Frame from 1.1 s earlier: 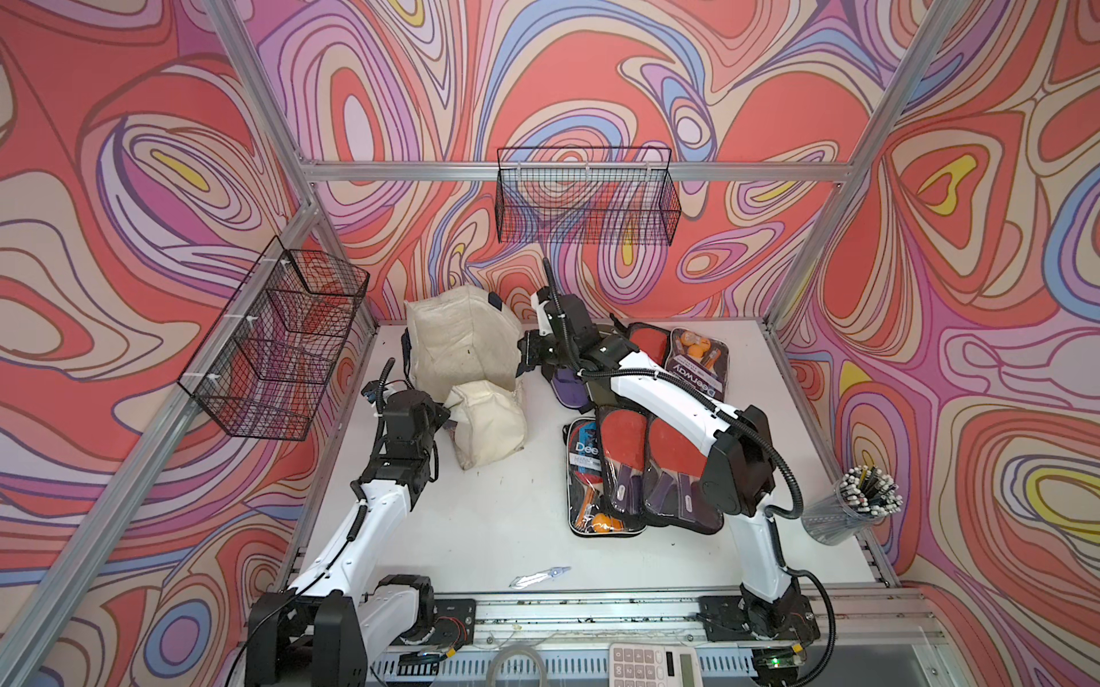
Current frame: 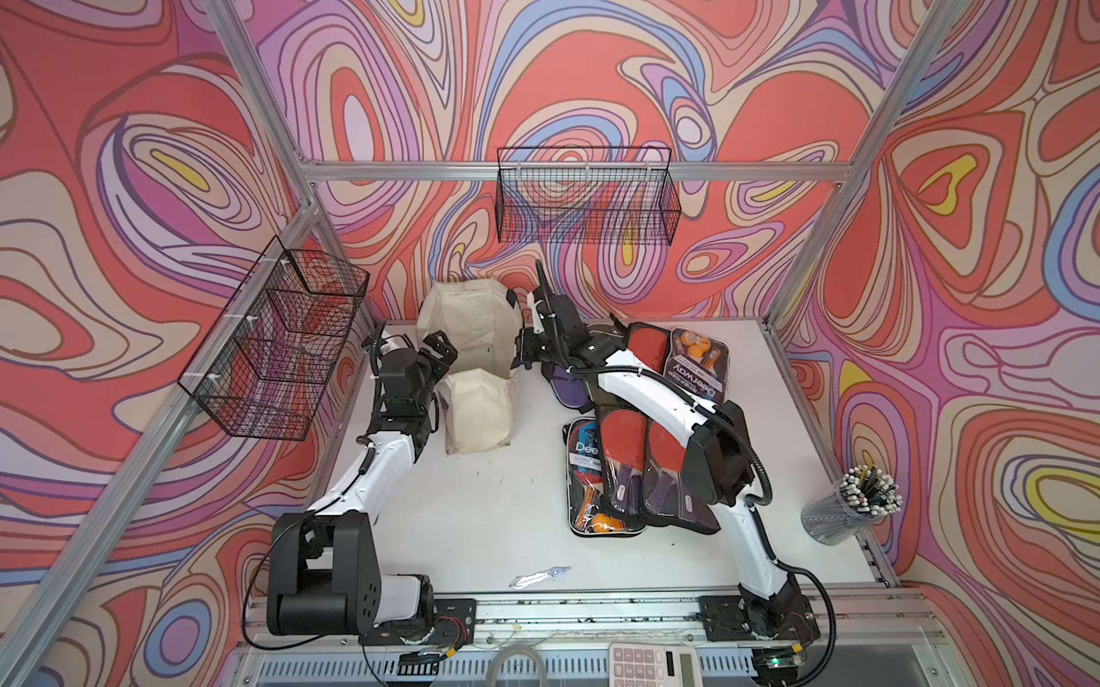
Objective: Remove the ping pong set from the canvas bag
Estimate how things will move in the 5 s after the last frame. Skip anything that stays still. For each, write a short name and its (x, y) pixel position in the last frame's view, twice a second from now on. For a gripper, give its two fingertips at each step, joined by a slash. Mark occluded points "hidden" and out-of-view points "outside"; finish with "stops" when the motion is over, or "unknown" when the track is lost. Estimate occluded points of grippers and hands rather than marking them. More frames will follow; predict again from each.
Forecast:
robot's left gripper: (417, 360)/(443, 332) (400, 359)/(429, 329) (386, 390)/(420, 361) (390, 422)/(427, 393) (395, 432)/(432, 405) (398, 438)/(436, 412) (389, 444)/(429, 416) (385, 441)/(426, 415) (380, 441)/(423, 418) (383, 437)/(425, 418) (389, 426)/(431, 410)
robot's right gripper: (517, 339)/(517, 339) (515, 336)/(515, 336) (520, 325)/(520, 325) (524, 315)/(524, 315) (516, 308)/(538, 311) (521, 284)/(548, 285) (554, 326)/(588, 324) (613, 350)/(653, 349) (660, 387)/(701, 392) (678, 386)/(720, 395) (702, 394)/(744, 404)

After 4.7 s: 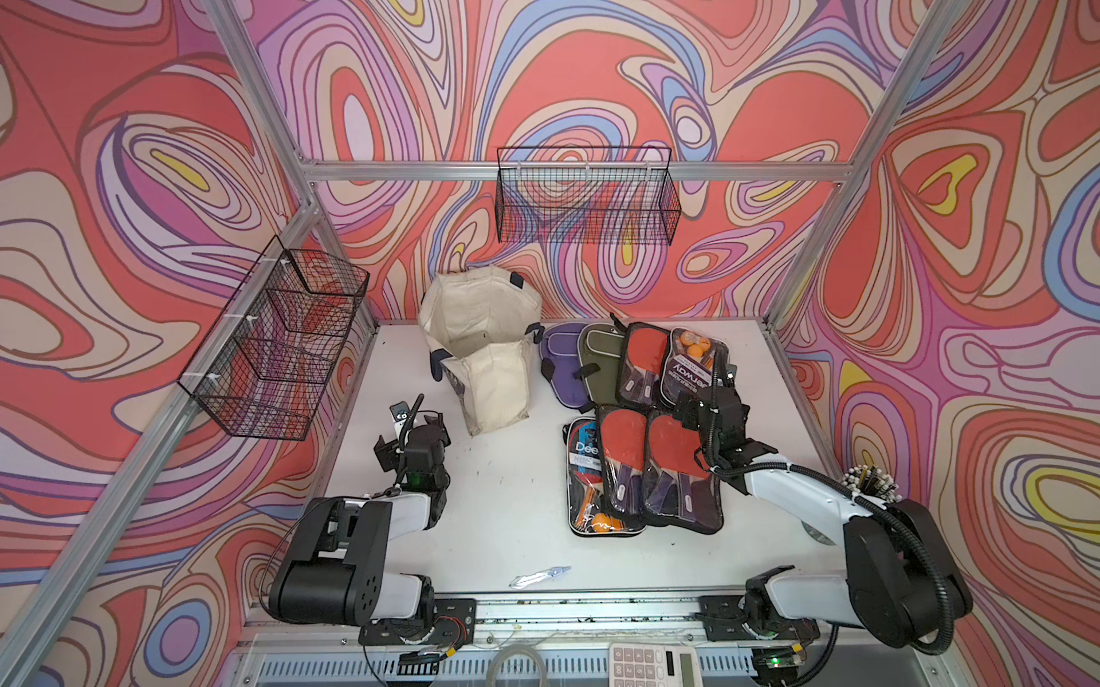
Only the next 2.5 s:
robot's left gripper: (384, 435)/(426, 417) (394, 421)/(436, 408) (409, 414)/(451, 408) (415, 421)/(457, 417) (422, 417)/(463, 416) (424, 417)/(465, 416)
robot's right gripper: (685, 393)/(727, 402) (713, 402)/(755, 413) (697, 401)/(738, 407) (690, 400)/(730, 402) stops

